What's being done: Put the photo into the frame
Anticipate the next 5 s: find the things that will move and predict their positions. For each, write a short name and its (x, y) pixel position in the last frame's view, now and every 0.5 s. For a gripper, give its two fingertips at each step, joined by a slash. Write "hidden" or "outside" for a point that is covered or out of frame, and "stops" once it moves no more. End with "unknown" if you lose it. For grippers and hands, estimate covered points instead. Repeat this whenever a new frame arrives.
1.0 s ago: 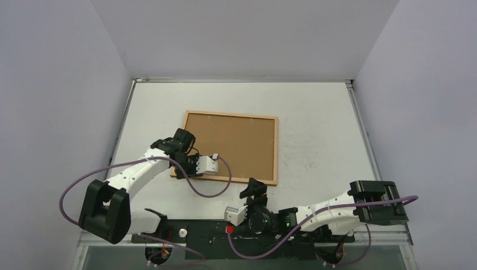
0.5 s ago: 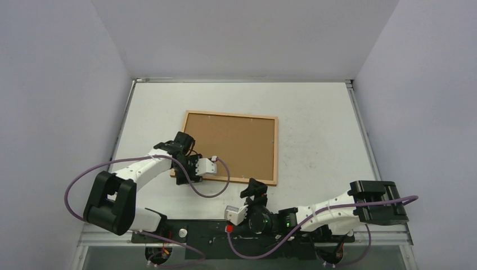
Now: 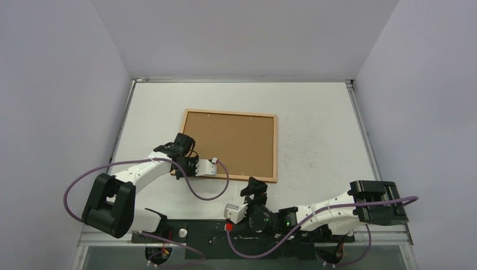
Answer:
wooden picture frame with photo: (228, 144) (226, 145) (224, 145) (224, 145) (224, 145) (225, 145) (220, 138) (221, 122) (228, 102) (247, 99) (265, 96)
robot's left gripper: (189, 173)/(189, 175) (188, 173)/(188, 176) (187, 175)/(186, 178) (186, 175)/(186, 178) (186, 175)/(186, 178) (186, 174)/(186, 177) (171, 112)/(182, 135) (127, 86)/(150, 97) (133, 96)/(155, 105) (138, 98)/(158, 106) (145, 103)/(164, 109)
robot's right gripper: (246, 195)/(250, 177) (249, 191)/(251, 173) (249, 184)/(248, 167) (240, 177)/(240, 161) (238, 175)/(239, 159) (241, 171)/(241, 167) (235, 163)/(236, 159) (217, 138)/(220, 132) (231, 100)/(236, 97) (260, 80)/(265, 80) (277, 77)/(281, 79)

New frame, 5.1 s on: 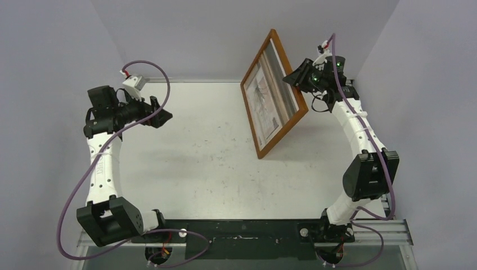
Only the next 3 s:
wooden picture frame with photo: (270, 95) (254, 119) (243, 144) (244, 148) stops
robot's left gripper: (155, 108)/(172, 114) (166, 117)/(182, 123) (171, 133)/(186, 140) (172, 136)/(186, 144) (165, 137)/(182, 141) (156, 148)/(176, 145) (157, 146)/(177, 144)
robot's right gripper: (283, 81)/(287, 83) (279, 125)/(283, 127) (272, 156)/(276, 158) (271, 157)/(285, 163) (293, 131)/(313, 136) (322, 140)/(342, 149) (314, 142)/(334, 148)

